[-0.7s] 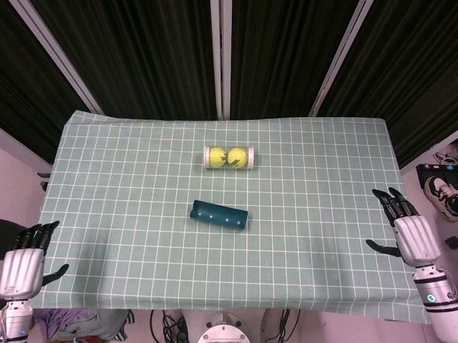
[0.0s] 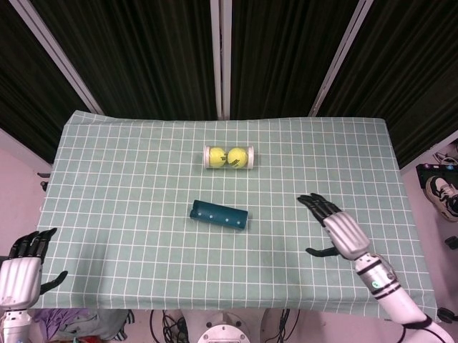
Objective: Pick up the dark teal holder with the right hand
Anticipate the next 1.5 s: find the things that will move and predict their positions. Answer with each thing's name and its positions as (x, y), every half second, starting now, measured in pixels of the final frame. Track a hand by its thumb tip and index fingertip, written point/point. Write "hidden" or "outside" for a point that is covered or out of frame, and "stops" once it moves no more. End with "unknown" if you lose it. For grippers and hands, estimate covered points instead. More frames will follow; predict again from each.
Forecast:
dark teal holder: (219, 214) (219, 214) (216, 213) (193, 222)
left robot hand: (67, 272)/(56, 229) (58, 277)/(45, 234) (56, 279)/(42, 236) (57, 279)/(41, 237)
right robot hand: (306, 250)/(298, 199) (229, 238)/(214, 193) (215, 224)/(204, 199) (195, 235)/(180, 209)

